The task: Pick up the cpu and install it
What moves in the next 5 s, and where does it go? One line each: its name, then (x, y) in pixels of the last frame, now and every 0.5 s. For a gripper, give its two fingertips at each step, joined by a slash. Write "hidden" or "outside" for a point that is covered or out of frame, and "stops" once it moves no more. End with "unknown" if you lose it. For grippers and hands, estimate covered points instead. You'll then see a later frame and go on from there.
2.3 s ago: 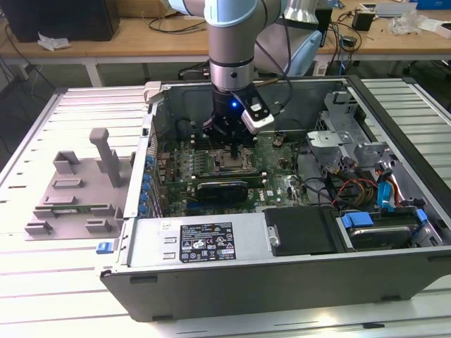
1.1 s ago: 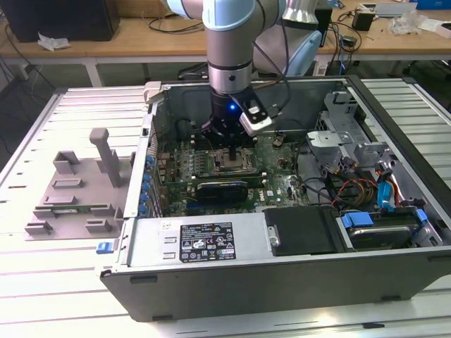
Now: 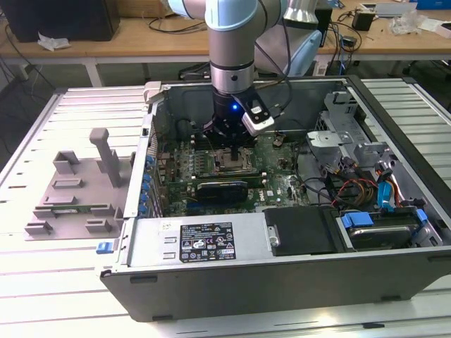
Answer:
gripper: (235, 158)/(234, 158) (235, 157)/(235, 157) (235, 156)/(235, 156) (232, 157)/(232, 157) (228, 159)/(228, 159) (221, 160)/(220, 160) (220, 161)/(220, 161) (220, 162)/(220, 162) (220, 162)/(219, 162) (220, 161)/(220, 161) (220, 158)/(220, 158)

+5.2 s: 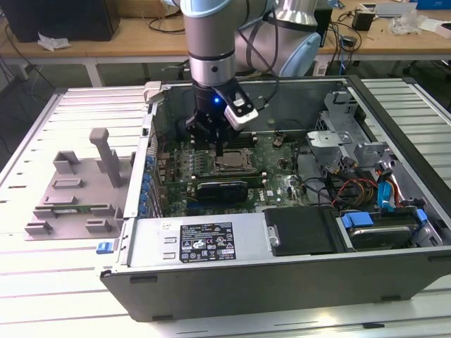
gripper: (220, 155)/(220, 155) (220, 150)/(220, 150) (220, 149)/(220, 149) (228, 148)/(228, 148) (236, 148)/(236, 148) (237, 146)/(236, 146) (237, 145)/(236, 146) (237, 145)/(236, 145) (236, 145)/(235, 145) (230, 145)/(230, 145) (220, 146)/(220, 146)

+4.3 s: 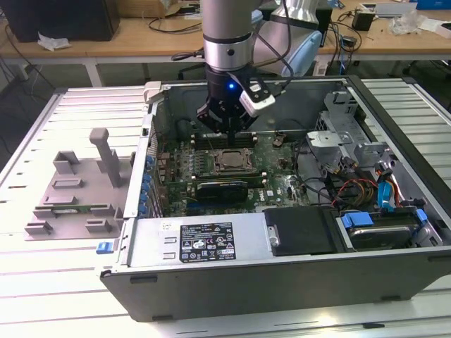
metal CPU socket lever: (210, 143) (210, 143) (210, 143) (210, 143) (210, 143) (210, 143) (211, 143) (212, 142) (213, 142) (217, 142) (222, 143)
gripper: (233, 145)/(232, 145) (225, 146)/(225, 146) (211, 146)/(211, 146) (207, 146)/(207, 146) (203, 146)/(202, 146) (201, 141)/(201, 141) (199, 132)/(199, 133) (200, 130)/(199, 130) (206, 130)/(206, 130) (218, 130)/(217, 130) (222, 130)/(222, 130)

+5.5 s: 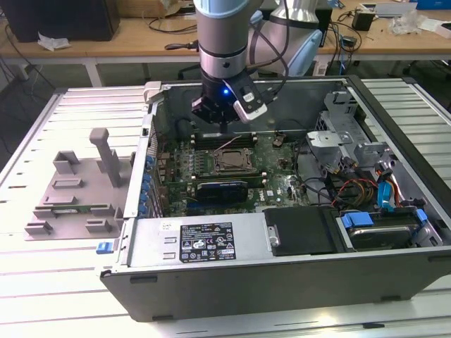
gripper: (224, 131)/(224, 131) (228, 131)/(228, 131) (231, 133)/(231, 133) (232, 136)/(232, 136) (233, 139)/(232, 139) (232, 140)/(232, 140) stops

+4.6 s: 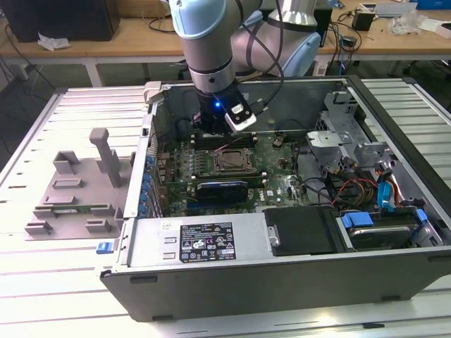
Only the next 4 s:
gripper: (229, 142)/(229, 142) (231, 142)/(230, 142) (232, 142)/(232, 142) (232, 144)/(232, 144) (233, 144)/(232, 144) (233, 145)/(233, 145) (234, 147)/(233, 147) (234, 148)/(234, 148) (238, 148)/(238, 148)

